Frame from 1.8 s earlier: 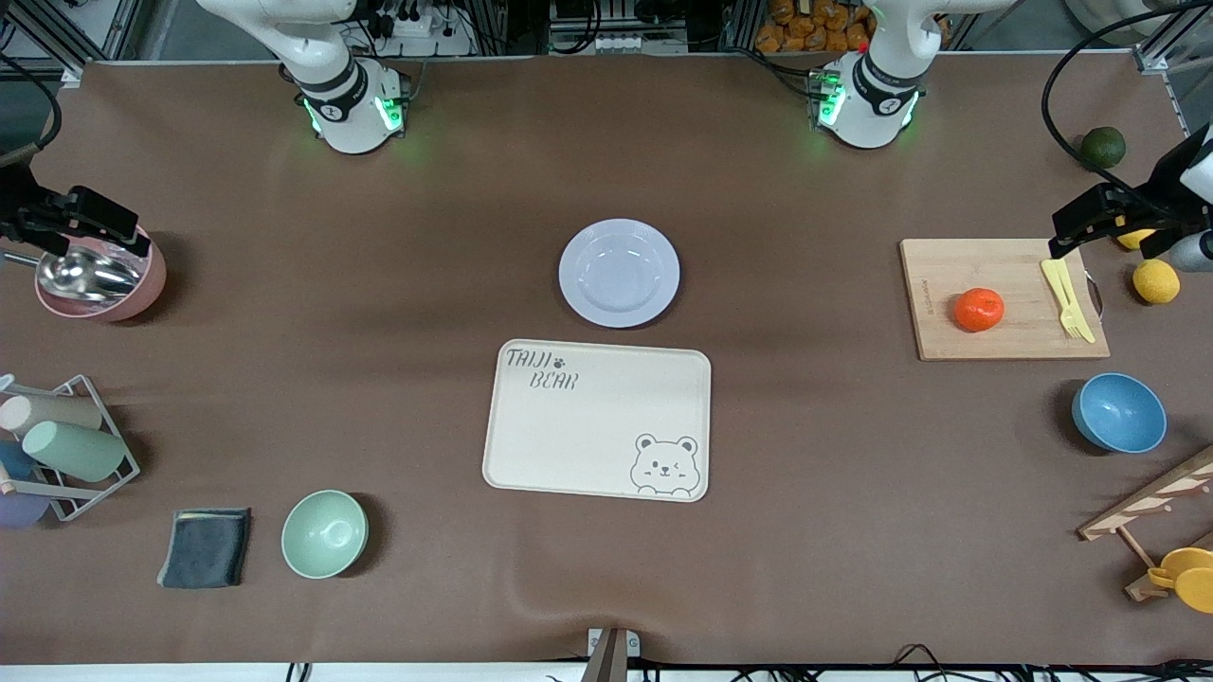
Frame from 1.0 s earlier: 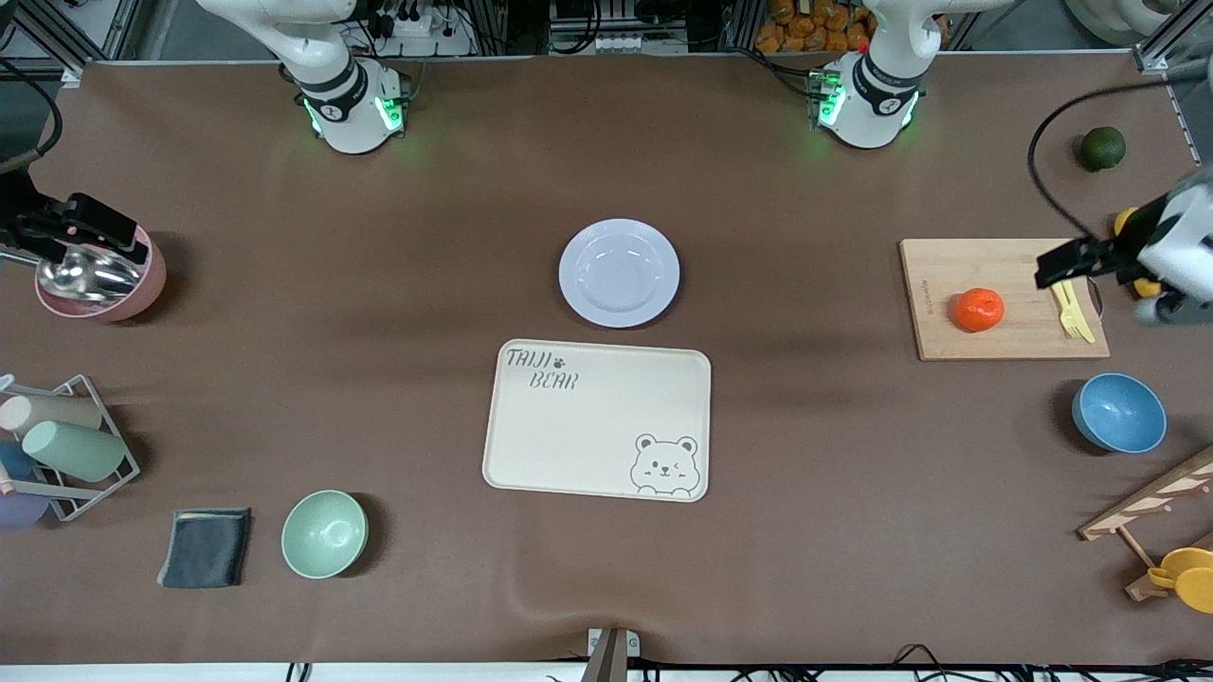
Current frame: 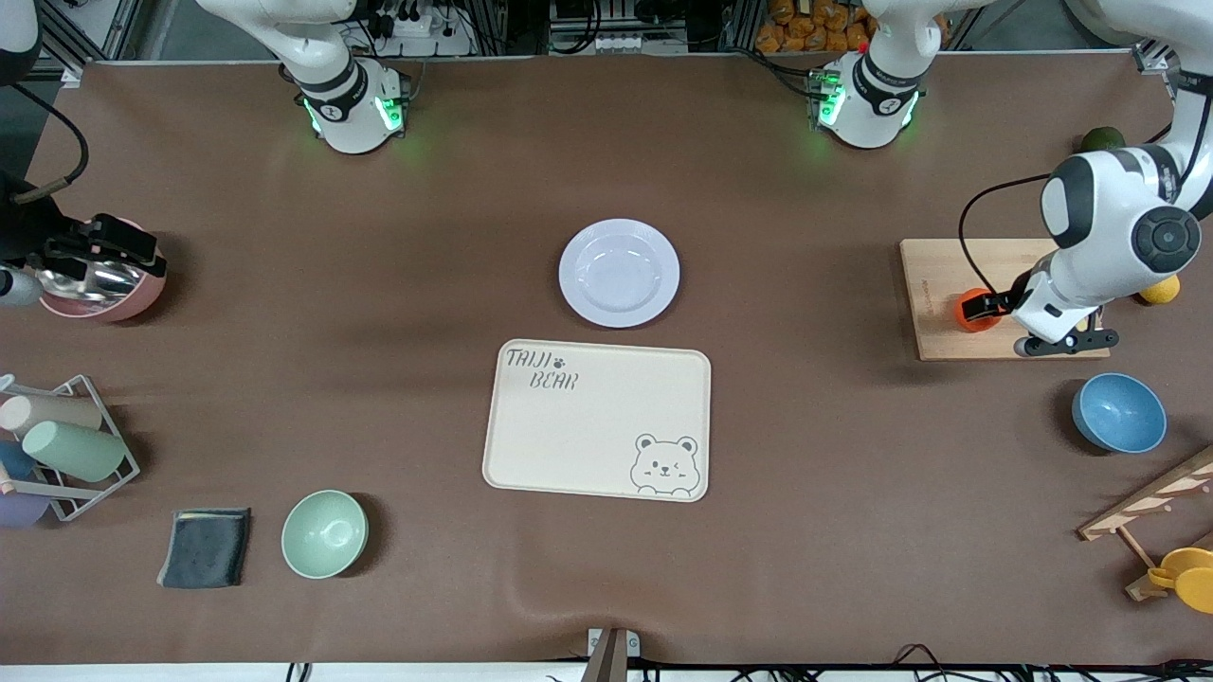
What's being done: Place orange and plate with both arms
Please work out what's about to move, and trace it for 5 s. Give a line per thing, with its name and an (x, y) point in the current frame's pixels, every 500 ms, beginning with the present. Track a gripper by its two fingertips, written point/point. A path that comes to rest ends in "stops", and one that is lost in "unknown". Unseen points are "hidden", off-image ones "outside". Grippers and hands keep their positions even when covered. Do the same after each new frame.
orange: (978, 309) (978, 309) (978, 309) (941, 321) (869, 329) hidden hidden hidden hidden (618, 265) (618, 265)
robot's left gripper: (970, 316)/(1023, 309) (958, 320)/(1007, 313) (964, 316)/(1000, 311) (953, 331)/(991, 328) (849, 334)/(890, 336) (691, 304)/(730, 300) (614, 273)/(648, 262) (601, 276)/(636, 263) (622, 301)/(670, 280) (771, 307)/(832, 285) (908, 309)/(980, 295)
robot's right gripper: (88, 274)/(162, 270) (104, 281)/(176, 275) (129, 285)/(195, 278) (207, 290)/(256, 281) (290, 295)/(321, 290) (366, 306)/(392, 303) (422, 313)/(446, 305) (459, 322)/(477, 310) (493, 324)/(509, 313) (526, 311)/(545, 300) (541, 304)/(558, 293)

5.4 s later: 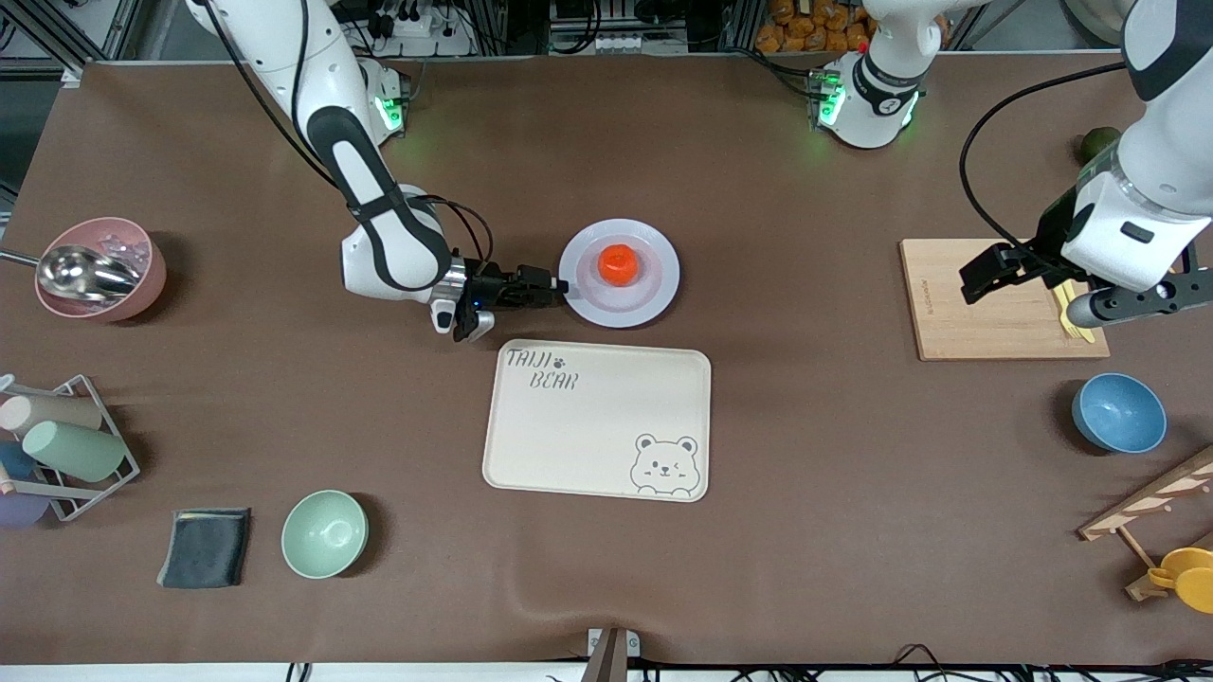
orange: (618, 265) (618, 265) (620, 265) (630, 269) (656, 289) (666, 307) (652, 353) (629, 417) (621, 429) stops
pale lavender plate: (620, 273) (620, 273) (621, 272) (626, 272) (641, 278) (651, 294) (639, 339) (615, 401) (608, 416) stops
robot's left gripper: (969, 297)/(1041, 282) (995, 283)/(1069, 267) (1009, 275)/(1087, 262) (1017, 265)/(1097, 253) stops
robot's right gripper: (552, 297)/(568, 286) (557, 294)/(572, 284) (570, 289)/(583, 281) (578, 287)/(580, 286) (593, 292)/(594, 291) (612, 293)/(612, 292) (582, 342)/(582, 342) (559, 406)/(559, 405) (555, 413)/(555, 413) stops

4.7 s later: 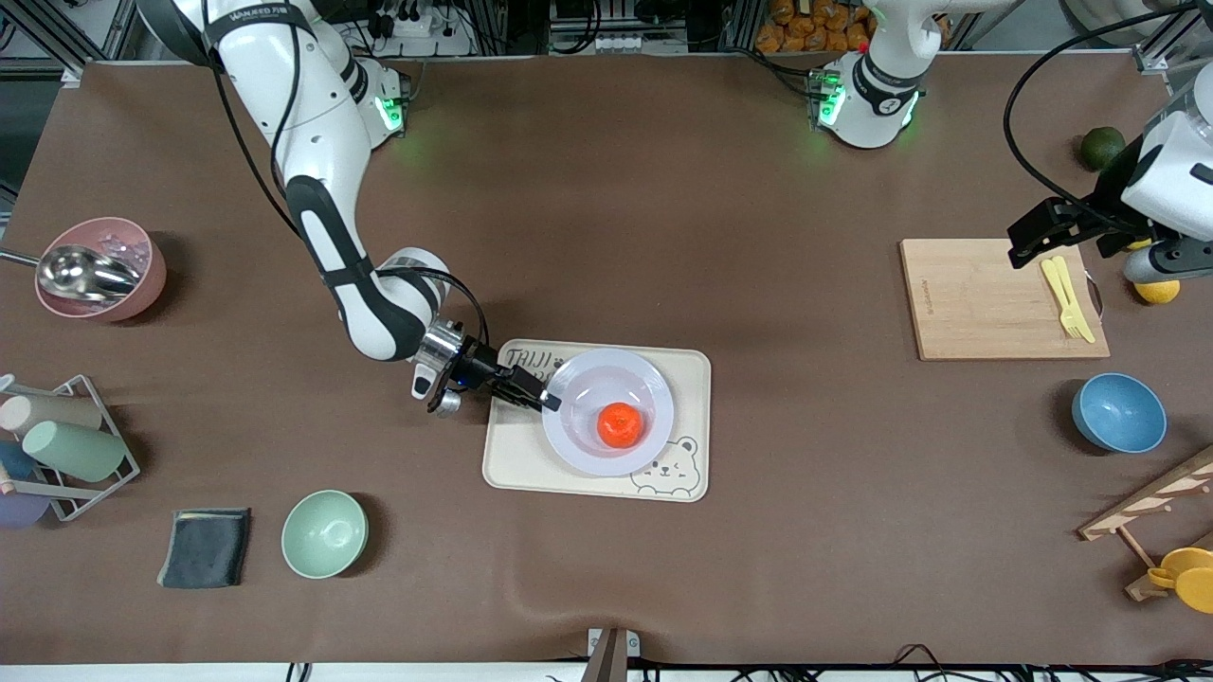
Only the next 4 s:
robot's right gripper: (552, 409)/(560, 406) (540, 410)/(550, 406) (522, 409)/(533, 406) (439, 399)/(453, 396) (332, 407)/(356, 398) (222, 396)/(273, 393) (148, 338)/(210, 337) (107, 282)/(176, 286) (109, 275)/(178, 279)

